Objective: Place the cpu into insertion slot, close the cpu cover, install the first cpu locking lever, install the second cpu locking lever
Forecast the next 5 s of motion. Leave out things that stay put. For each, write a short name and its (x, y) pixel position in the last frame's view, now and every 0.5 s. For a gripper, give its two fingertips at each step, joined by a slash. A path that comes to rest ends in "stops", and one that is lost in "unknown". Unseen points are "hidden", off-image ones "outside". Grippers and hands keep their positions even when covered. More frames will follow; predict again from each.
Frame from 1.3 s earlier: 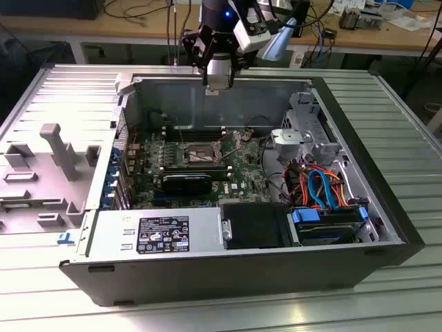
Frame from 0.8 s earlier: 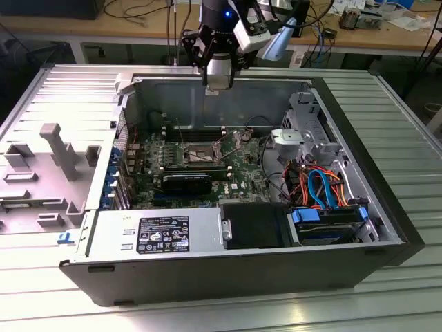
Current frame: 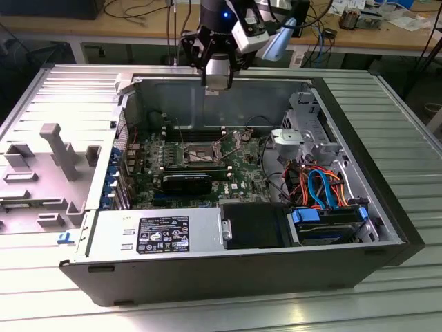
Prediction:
gripper: (227, 85)/(205, 84) (226, 86)/(203, 85) (224, 87)/(202, 86) (224, 87)/(202, 87) (223, 88)/(201, 87) (223, 89)/(201, 88) (223, 89)/(201, 89) stops

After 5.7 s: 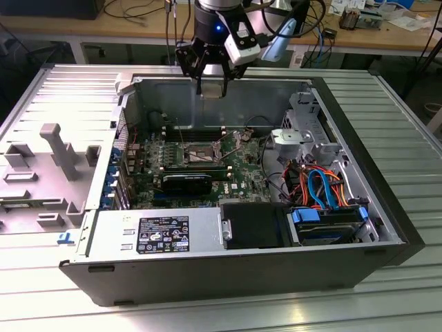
silver cpu chip: (212, 91) (212, 91) (212, 92) (212, 93) (212, 94) (212, 94) (212, 96) (211, 97) (211, 98) stops
gripper: (222, 94)/(200, 93) (222, 94)/(200, 93) (222, 95)/(200, 94) (222, 96)/(200, 95) (222, 96)/(200, 96) (222, 97)/(200, 96) (222, 98)/(200, 97) (222, 99)/(200, 98) (222, 100)/(200, 99) (222, 101)/(200, 101) (222, 104)/(200, 103)

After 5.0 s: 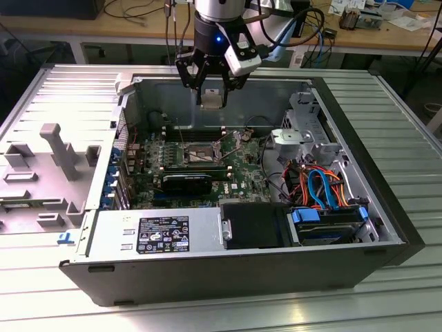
silver cpu chip: (211, 102) (211, 103) (211, 105) (212, 106) (212, 107) (212, 109) (212, 110) (212, 112) (212, 114) (212, 116) (212, 118)
gripper: (222, 104)/(200, 103) (222, 105)/(200, 105) (222, 107)/(201, 106) (222, 108)/(201, 108) (222, 110)/(201, 109) (223, 111)/(201, 110) (223, 112)/(201, 111) (223, 114)/(201, 113) (223, 115)/(201, 115) (223, 117)/(201, 117) (223, 120)/(201, 119)

